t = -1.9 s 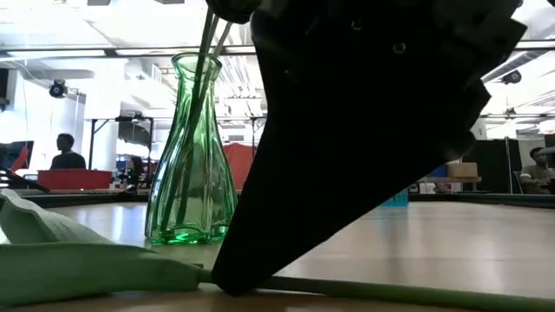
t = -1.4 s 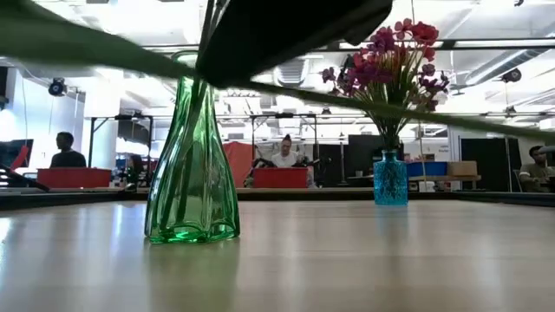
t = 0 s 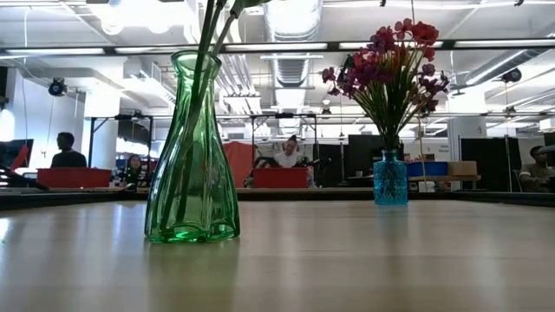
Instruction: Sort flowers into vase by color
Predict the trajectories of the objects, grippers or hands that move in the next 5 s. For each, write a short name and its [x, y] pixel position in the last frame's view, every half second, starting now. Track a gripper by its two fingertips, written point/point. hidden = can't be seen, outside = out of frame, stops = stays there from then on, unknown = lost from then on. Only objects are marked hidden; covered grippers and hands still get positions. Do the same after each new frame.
flower with long green stem and leaves: hidden hidden hidden hidden hidden hidden [192, 34] [187, 50] [186, 65] [194, 83] [191, 93]

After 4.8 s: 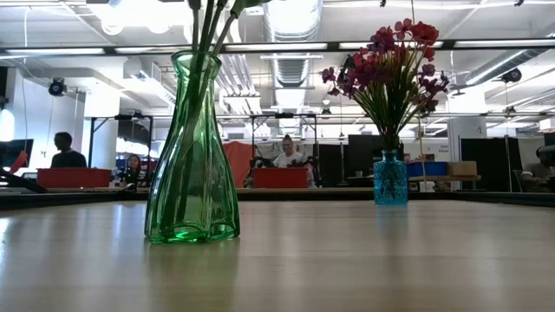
flower with long green stem and leaves: [193, 91] [189, 95] [193, 109] stops
robot's left gripper: outside outside outside outside outside [114, 5]/[114, 5] [124, 30]/[124, 30] [142, 61]/[142, 61] [137, 77]/[137, 77] [143, 94]/[143, 94] [143, 101]/[143, 101]
robot's right gripper: outside outside outside outside outside outside outside outside/[441, 12] [458, 36]/[440, 51] [451, 73]/[437, 85] [451, 74]/[437, 86]

